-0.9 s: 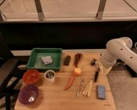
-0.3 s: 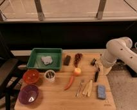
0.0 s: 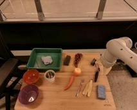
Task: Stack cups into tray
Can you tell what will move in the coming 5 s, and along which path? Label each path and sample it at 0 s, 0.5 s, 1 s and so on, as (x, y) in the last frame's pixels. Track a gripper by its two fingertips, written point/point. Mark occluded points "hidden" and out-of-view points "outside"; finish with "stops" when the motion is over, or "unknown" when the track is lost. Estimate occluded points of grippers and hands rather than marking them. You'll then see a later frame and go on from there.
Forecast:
robot's right gripper: (104, 75)/(96, 64) (104, 75)/(96, 64) (104, 75)/(96, 64) (104, 73)/(94, 63) (94, 70)/(81, 63) (81, 74)/(67, 68) (70, 78)/(57, 72) (64, 80)/(52, 72) (63, 79)/(52, 71) (59, 80)/(49, 73) (56, 82)/(46, 75)

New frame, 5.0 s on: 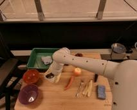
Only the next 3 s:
white plastic cup: (50, 76) (50, 76) (51, 75) (51, 72) (51, 66) (51, 59) (52, 55)
robot's right gripper: (56, 82)/(46, 75) (56, 81)/(50, 76) (54, 78)/(53, 78) (55, 74)/(54, 73) (56, 60)/(56, 59) (56, 54)/(55, 54) (56, 60)/(53, 57)

